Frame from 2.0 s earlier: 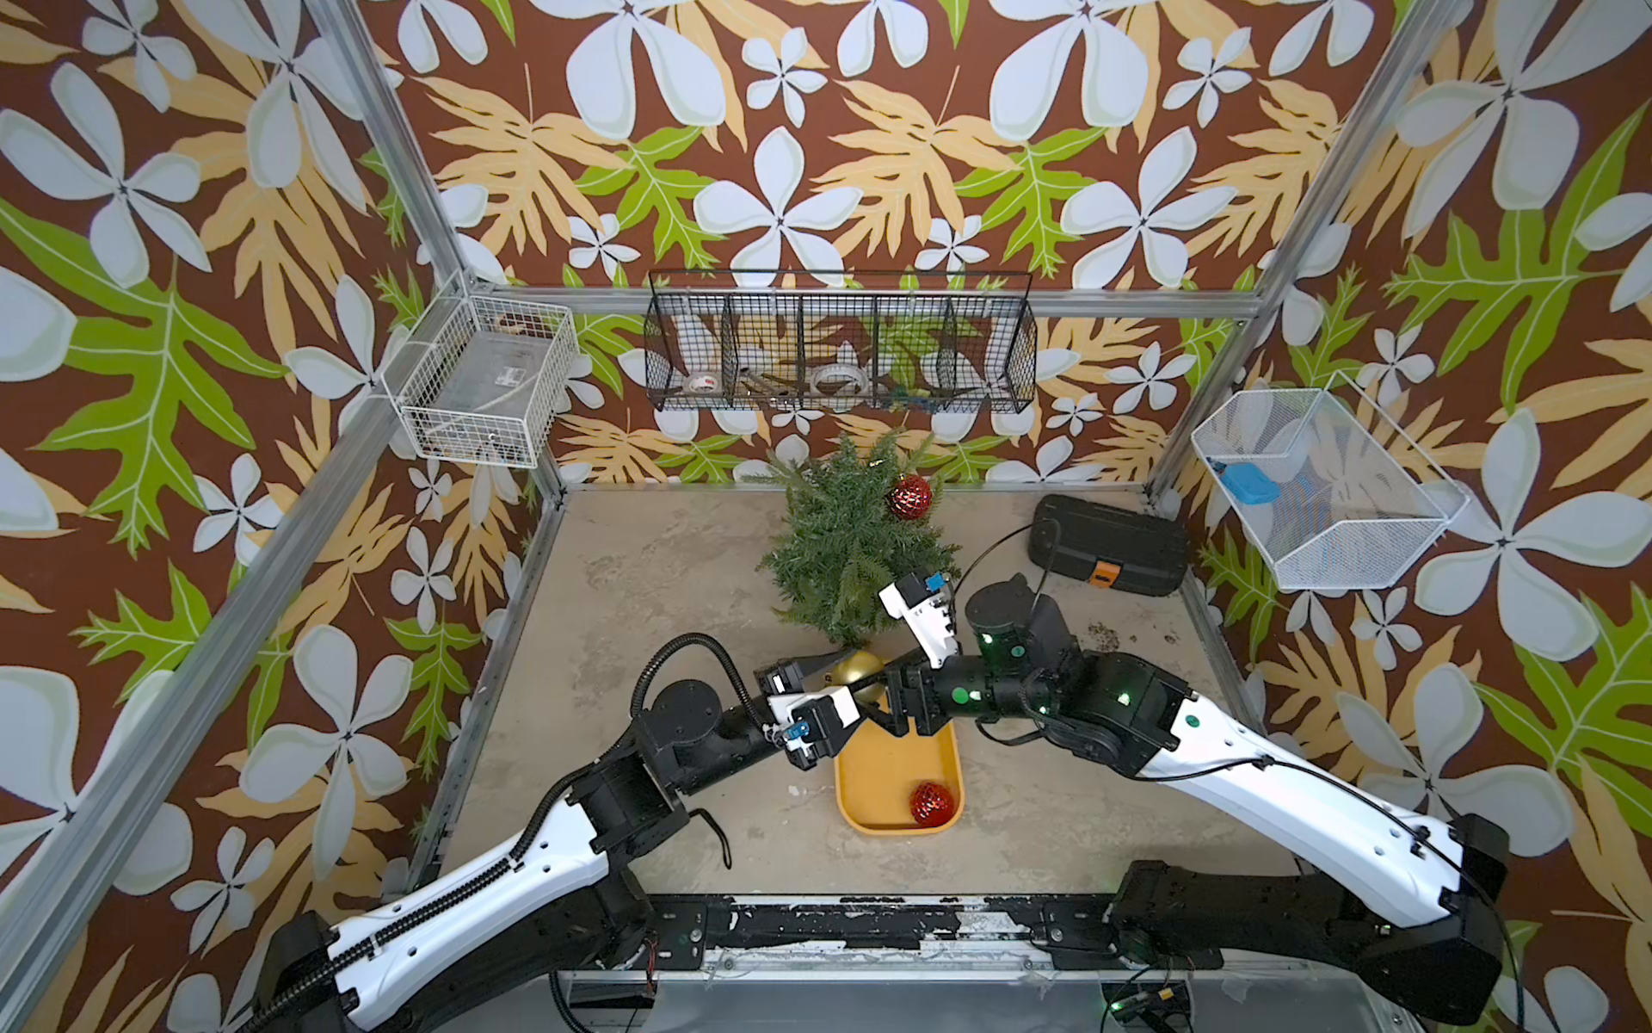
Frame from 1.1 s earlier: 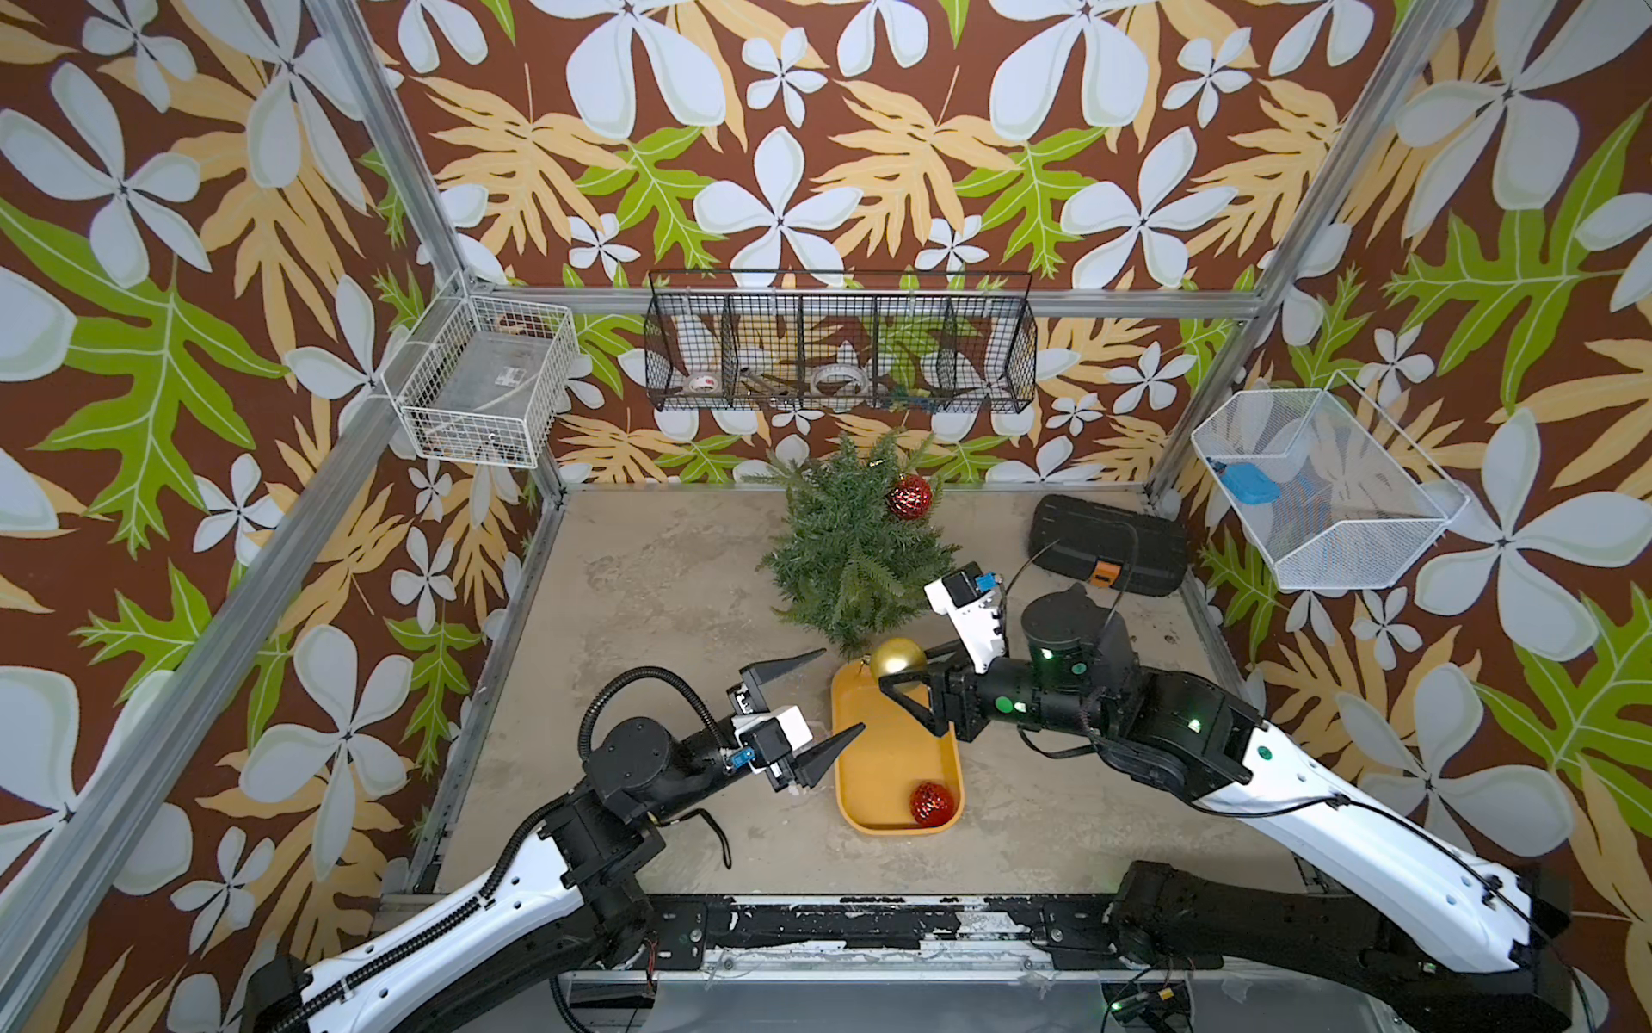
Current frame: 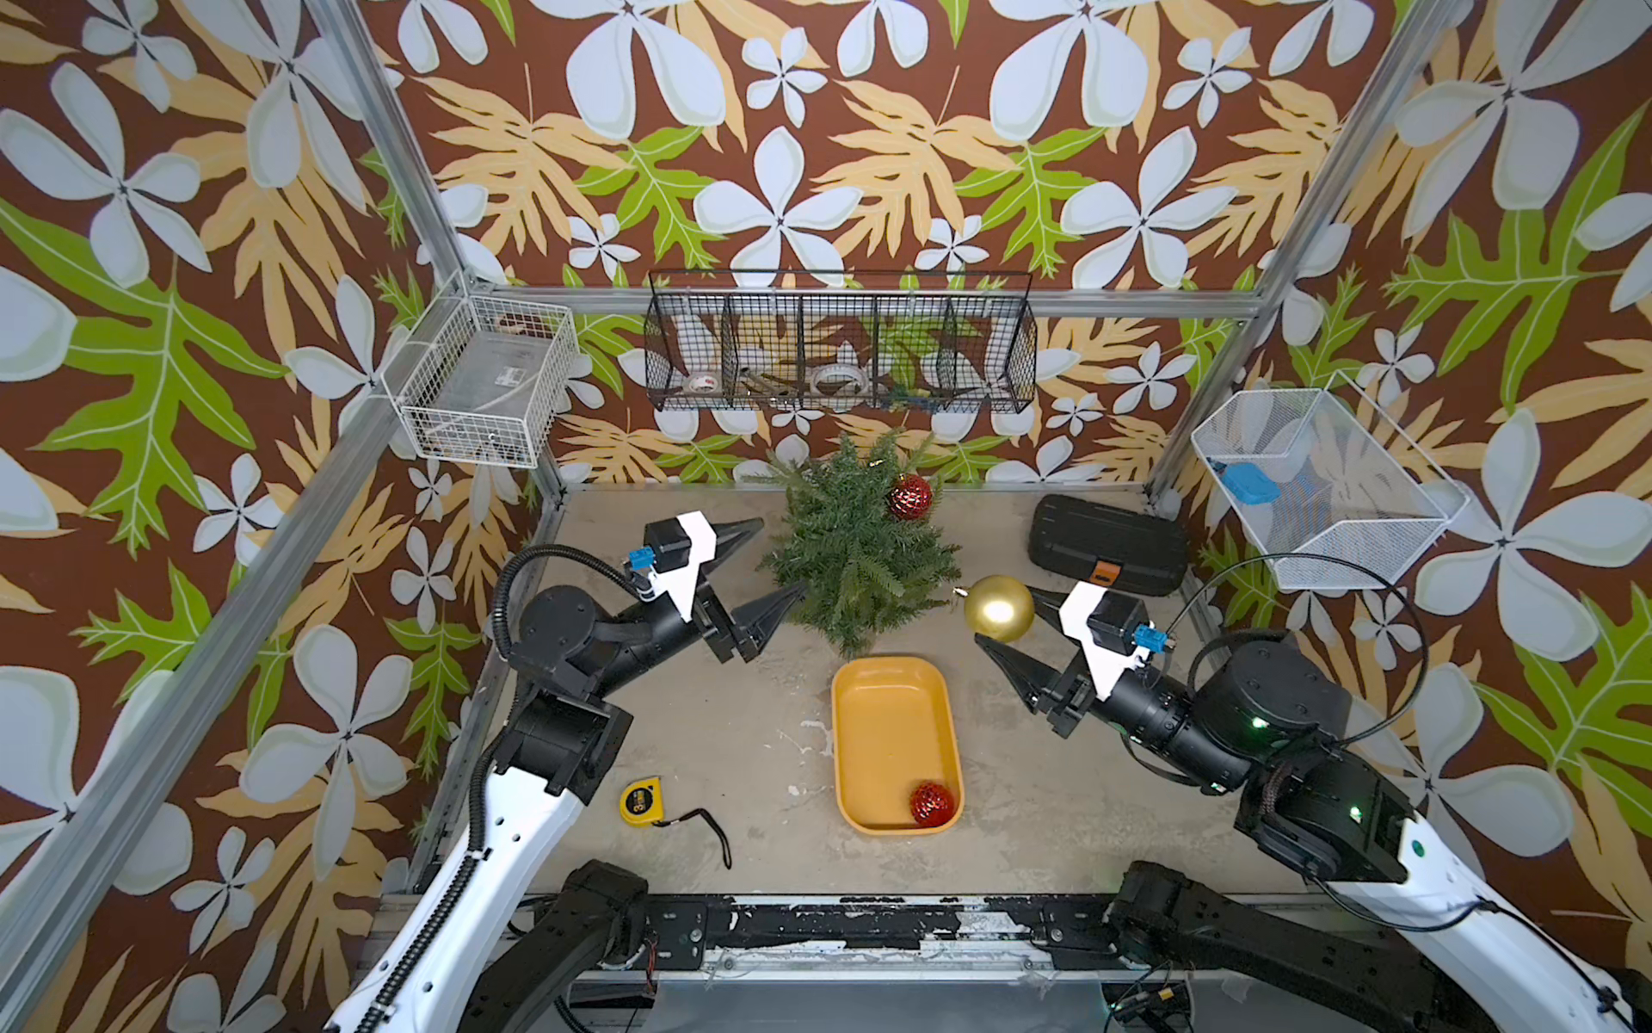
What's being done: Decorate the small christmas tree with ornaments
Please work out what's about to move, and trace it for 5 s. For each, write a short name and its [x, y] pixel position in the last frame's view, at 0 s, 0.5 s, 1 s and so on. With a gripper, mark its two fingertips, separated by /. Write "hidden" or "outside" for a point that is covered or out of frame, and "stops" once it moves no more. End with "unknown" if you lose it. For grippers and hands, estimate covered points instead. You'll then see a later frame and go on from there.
gold ball ornament: [999, 609] [955, 628] [945, 661] [935, 680] [933, 669] [936, 660] [935, 659] [934, 658] [923, 644] [911, 628] [901, 613]
robot's left gripper: [764, 525]/[805, 584] [798, 596]/[813, 682] [850, 636]/[853, 706] [876, 649]/[876, 706] [883, 660]/[883, 691] [885, 658]/[886, 685] [890, 651]/[891, 686] [888, 661]/[889, 677] [875, 635]/[876, 638] [844, 618]/[846, 621] [838, 611]/[839, 613]
robot's right gripper: [974, 634]/[1005, 591] [939, 657]/[957, 602] [930, 707]/[938, 646] [926, 711]/[932, 651] [923, 695]/[933, 637] [925, 691]/[935, 634] [923, 688]/[935, 633] [925, 689]/[936, 633] [915, 665]/[931, 617] [900, 651]/[921, 614] [892, 630]/[916, 596]

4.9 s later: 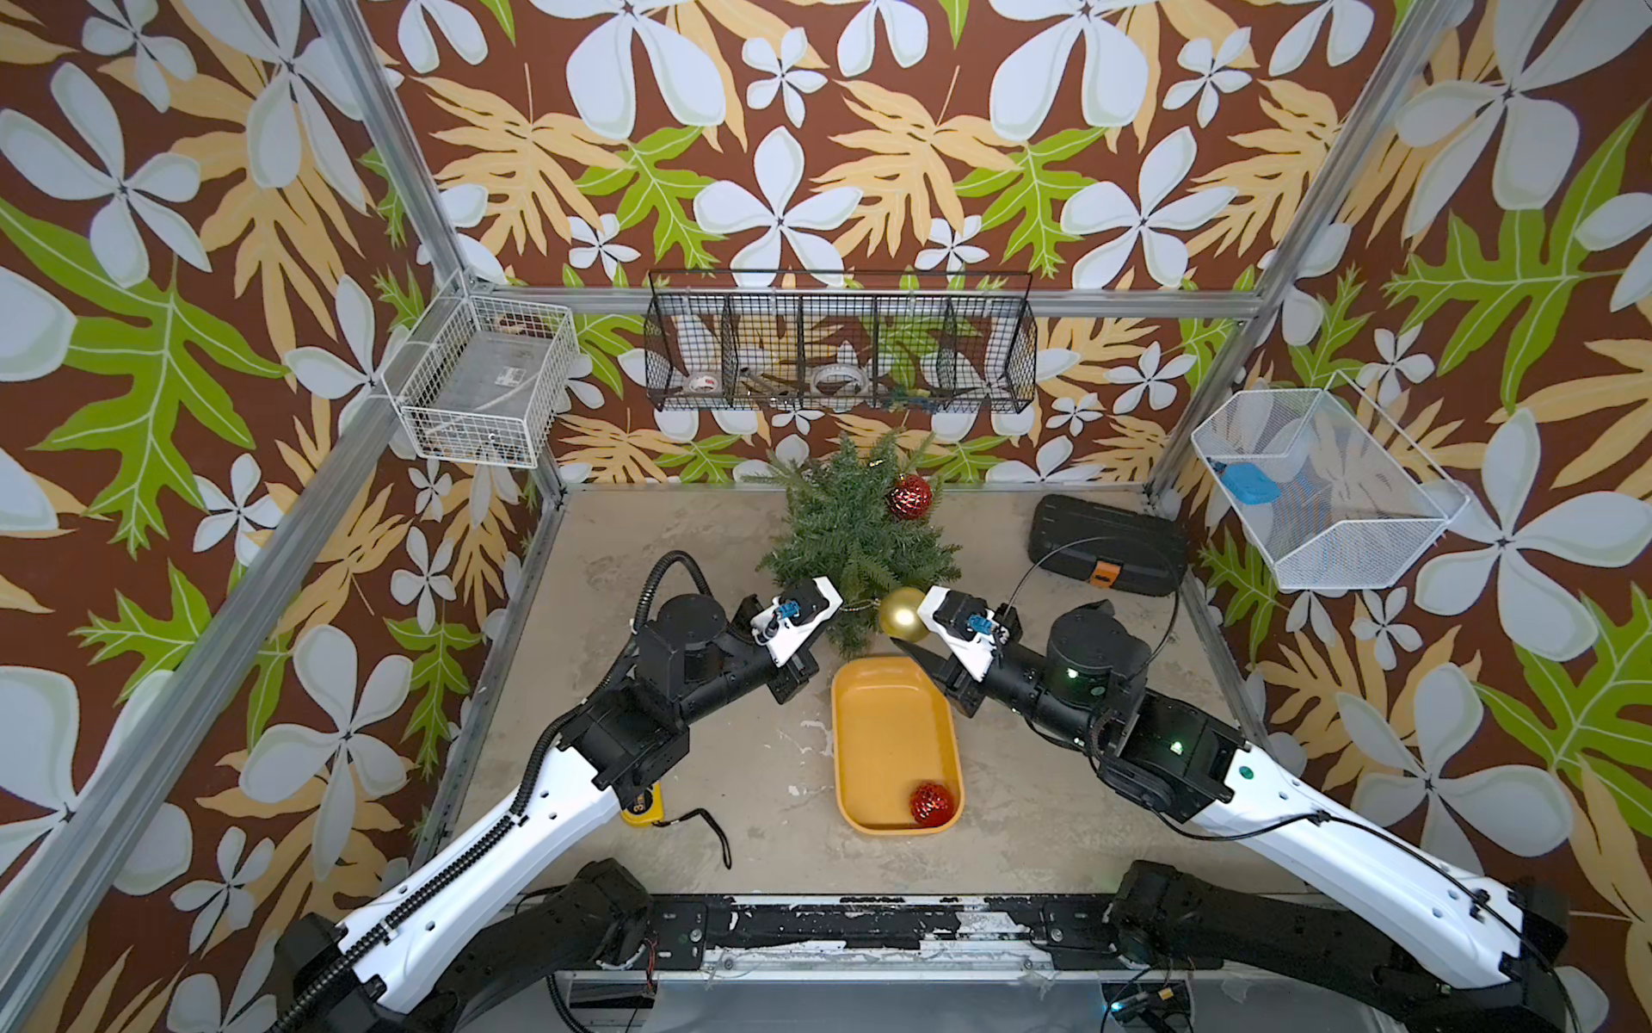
gold ball ornament: [903, 615] [893, 607] [888, 607] [891, 605] [894, 611] [872, 619] [870, 643] [853, 630] stops
robot's left gripper: [838, 614]/[840, 616] [837, 607]/[839, 609] [841, 609]/[843, 611] [837, 601]/[839, 604] [839, 600]/[840, 602] [806, 576]/[827, 598] [771, 591]/[797, 613] [753, 603]/[780, 622] stops
robot's right gripper: [894, 636]/[917, 602] [885, 629]/[907, 595] [879, 629]/[900, 595] [886, 621]/[909, 588] [886, 632]/[908, 600] [882, 648]/[908, 610] [895, 668]/[928, 622] [914, 722]/[939, 702] [909, 793]/[938, 774] [908, 816]/[940, 790] [902, 803]/[930, 781]

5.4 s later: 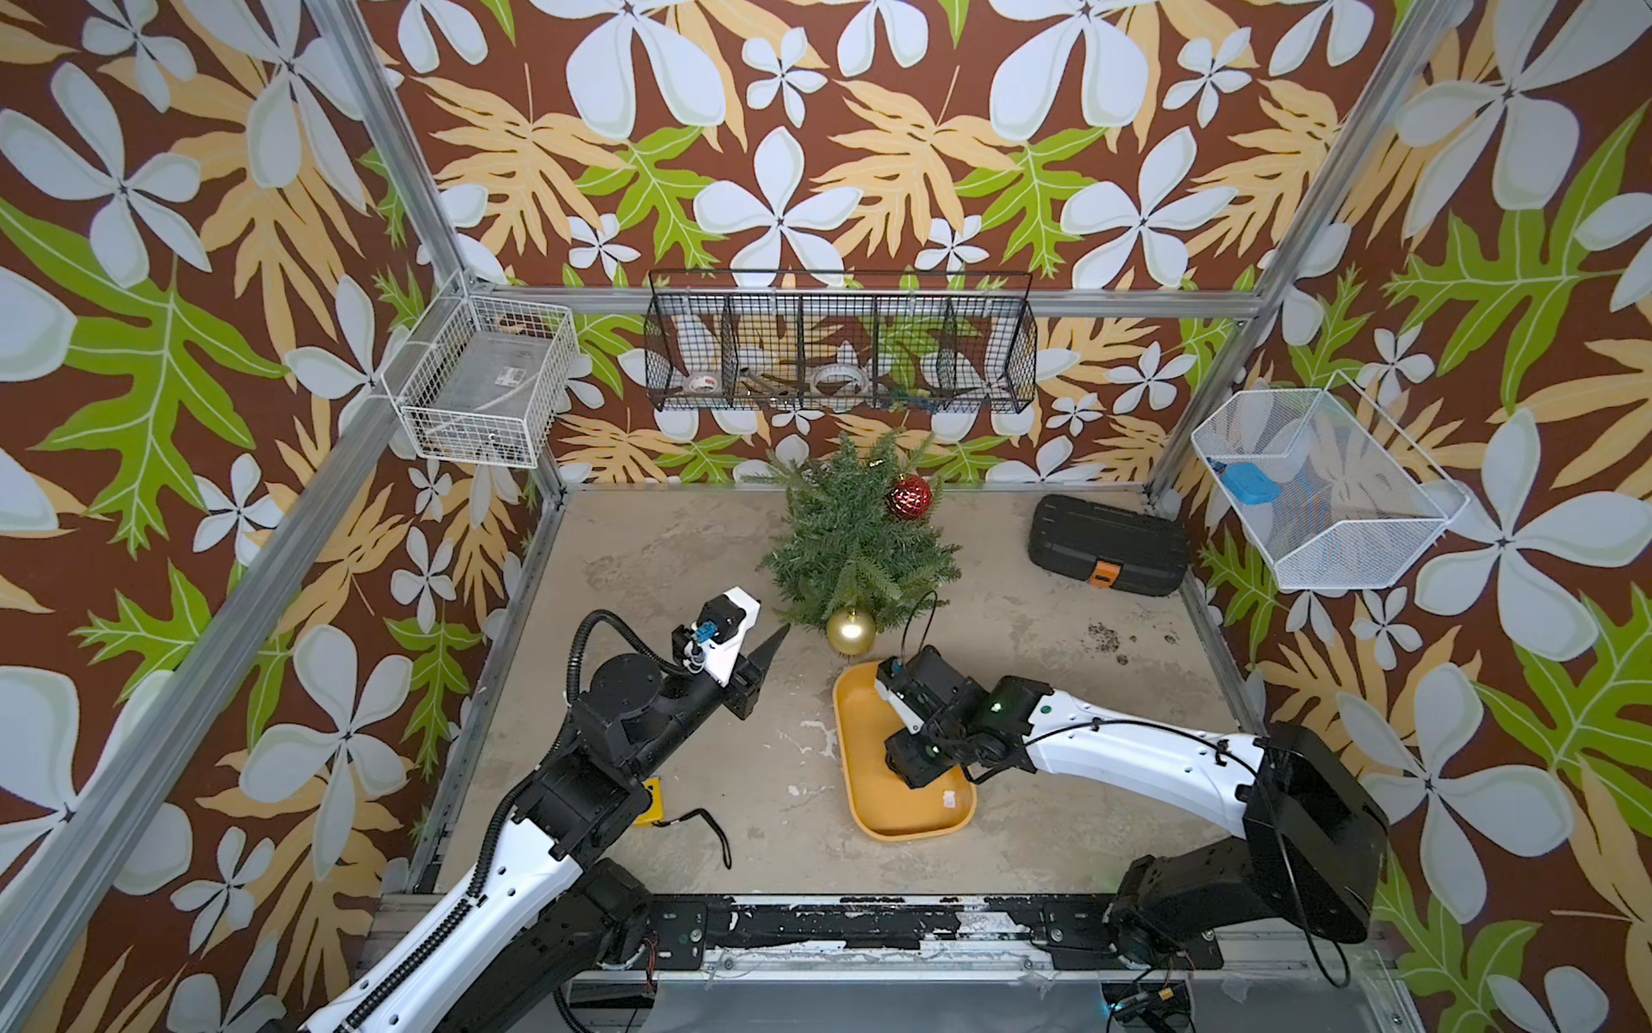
red patterned ball ornament: hidden hidden [881, 749] hidden hidden hidden [926, 711] [927, 728] [921, 754] [914, 769] [912, 772]
robot's left gripper: [760, 605]/[788, 627] [763, 606]/[790, 629] [764, 606]/[791, 629] [764, 606]/[791, 629] [765, 607]/[792, 629] [765, 607]/[792, 629] [790, 617]/[815, 649] [837, 712]/[843, 756] [890, 749]/[886, 794] [913, 750]/[912, 785] [920, 758]/[919, 791]
robot's right gripper: [890, 765]/[918, 746] [871, 754]/[912, 730] [879, 757]/[924, 743] [862, 749]/[906, 741] [872, 750]/[911, 741] [874, 747]/[910, 737] [910, 723]/[940, 701] [926, 741]/[939, 692] [922, 778]/[921, 730] [916, 796]/[909, 749] [917, 796]/[910, 749]

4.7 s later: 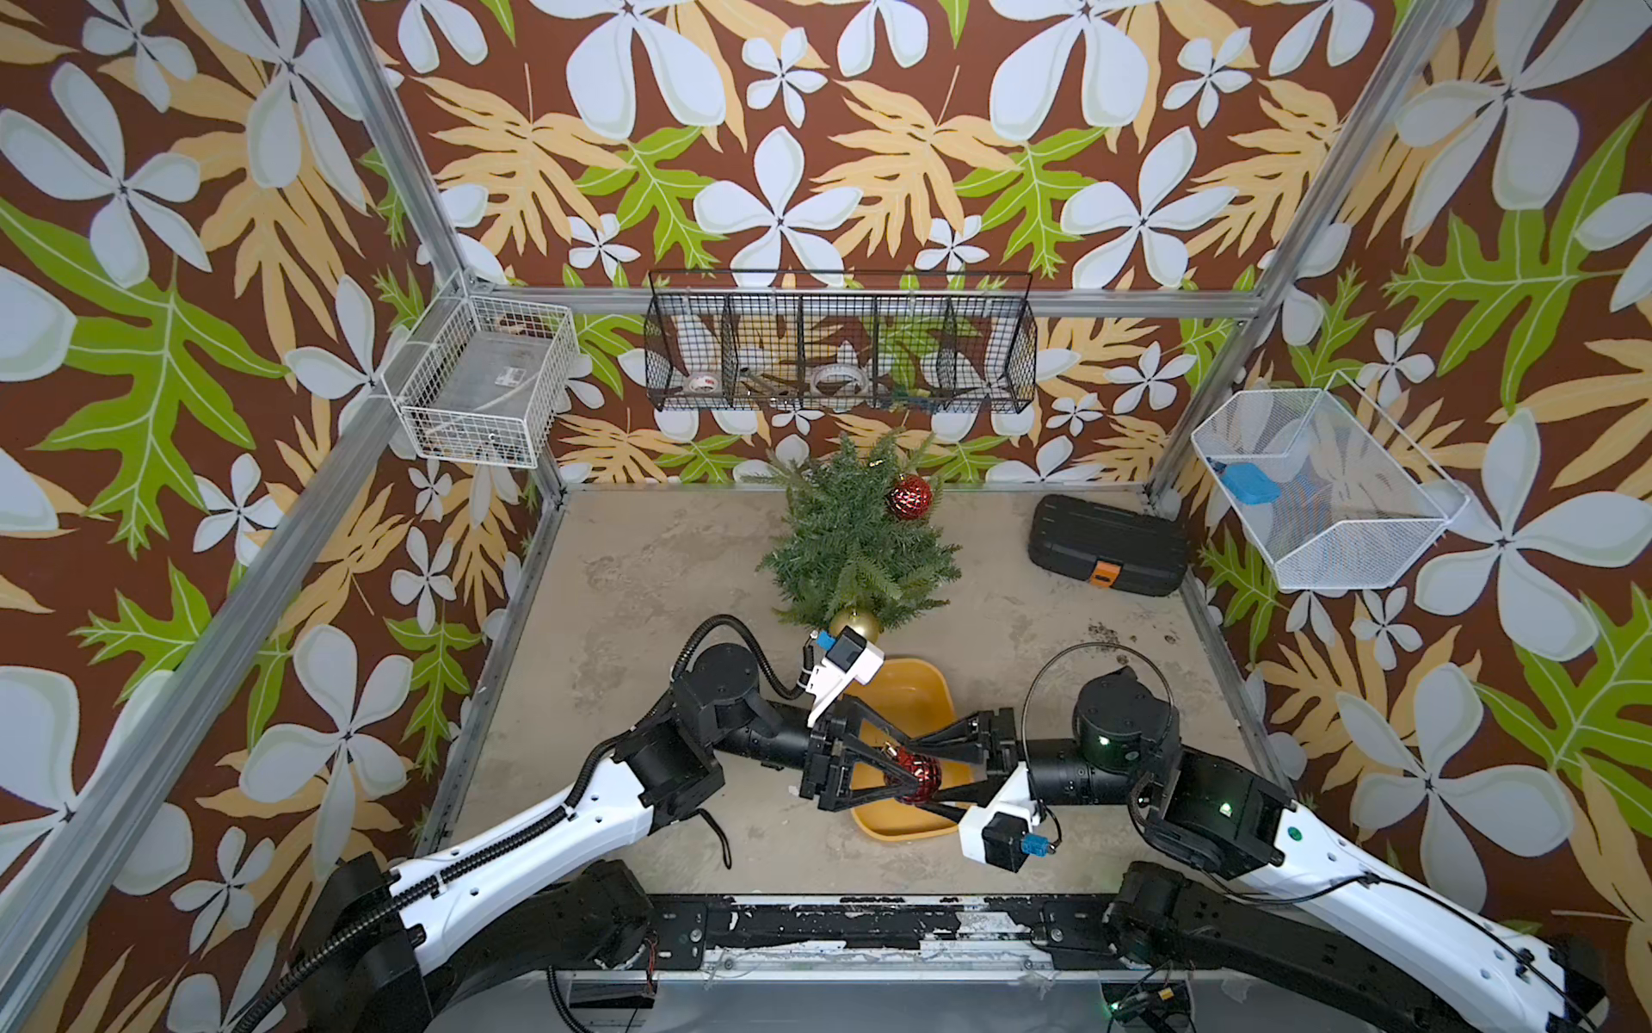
red patterned ball ornament: [911, 772] [913, 772] [914, 766] [906, 728] [899, 686] [898, 672] [907, 674] [938, 645] [972, 601] stops
robot's left gripper: [916, 751]/[916, 786] [922, 758]/[922, 791] [924, 759]/[924, 786] [916, 719]/[918, 748] [908, 661]/[904, 687] [911, 656]/[907, 682] [910, 652]/[907, 684] [856, 604]/[886, 657] [844, 595]/[880, 638] [771, 541]/[815, 568] [744, 564]/[790, 591]
robot's right gripper: [916, 796]/[908, 749] [916, 795]/[909, 748] [919, 797]/[912, 745] [928, 787]/[942, 703] [911, 737]/[934, 645] [886, 716]/[904, 640] [889, 706]/[904, 644] [921, 673]/[944, 620] [955, 621]/[982, 577] [961, 611]/[978, 568] [954, 612]/[968, 570]

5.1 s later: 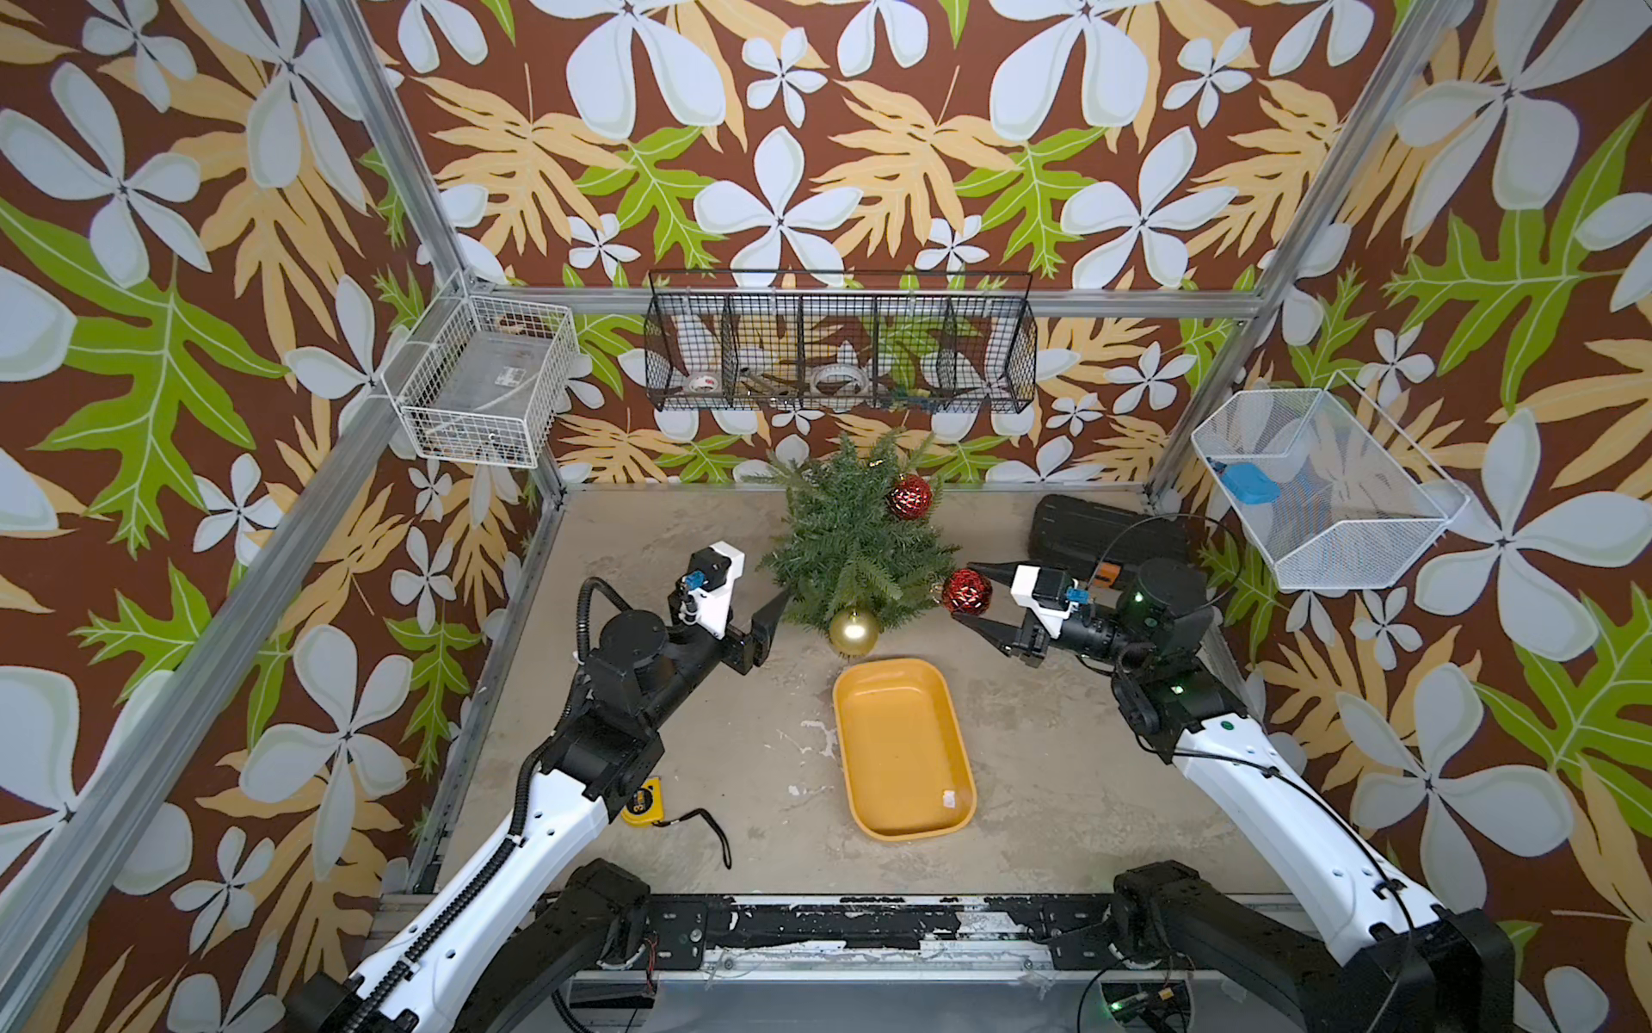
red patterned ball ornament: [965, 591] [968, 589] [968, 589] [966, 597] [960, 605] [951, 614] [939, 630] stops
robot's left gripper: [741, 564]/[787, 591] [739, 564]/[786, 591] [738, 564]/[785, 591] [737, 564]/[783, 590] [737, 564]/[783, 590] [737, 565]/[783, 590] [736, 565]/[782, 590] [711, 560]/[771, 582] [649, 642]/[718, 640] [599, 653]/[668, 641] [627, 630]/[691, 627]
robot's right gripper: [954, 612]/[968, 570] [956, 607]/[971, 568] [955, 604]/[971, 566] [953, 618]/[968, 579] [950, 623]/[962, 583] [944, 635]/[957, 597] [942, 638]/[962, 588] [970, 601]/[1007, 557] [1052, 634]/[1118, 634] stops

